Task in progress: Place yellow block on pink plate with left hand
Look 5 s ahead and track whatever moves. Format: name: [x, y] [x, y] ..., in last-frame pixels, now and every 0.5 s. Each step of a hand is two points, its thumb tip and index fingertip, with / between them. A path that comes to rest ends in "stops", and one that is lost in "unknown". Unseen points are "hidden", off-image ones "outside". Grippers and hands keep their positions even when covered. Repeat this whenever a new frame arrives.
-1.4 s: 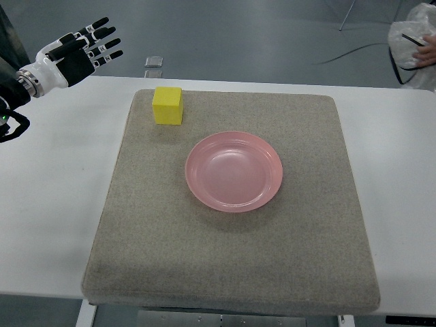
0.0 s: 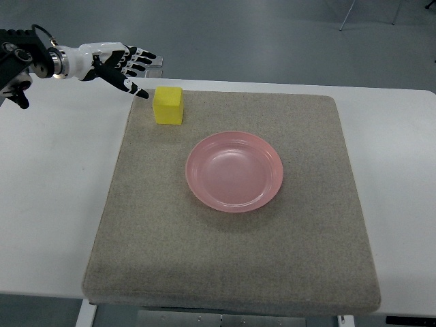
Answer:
yellow block: [168, 106] [168, 106] [168, 106] [166, 109] [160, 92] [191, 115] [215, 144] [230, 162] stops
left robot hand: [148, 97]/[156, 57] [161, 113]/[179, 71] [164, 127]/[185, 87] [167, 122]/[183, 99] [163, 106]/[177, 81] [188, 130]/[212, 105] [210, 157]/[237, 137] [222, 175]/[253, 158] [221, 175]/[265, 144] [220, 128]/[254, 73] [189, 59]/[189, 18]
human hand on the right: outside outside outside [323, 42]/[326, 48] [311, 40]/[314, 44] [200, 17]/[205, 23] [218, 11]/[224, 18] [219, 5]/[223, 10] [202, 1]/[205, 5] [195, 2]/[199, 7] outside

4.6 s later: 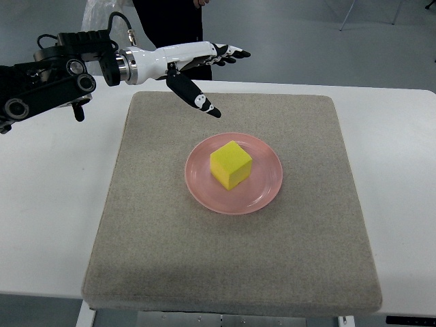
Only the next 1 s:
left robot hand: [220, 116]/[250, 55] [180, 45]/[173, 9] [134, 51]/[153, 23]

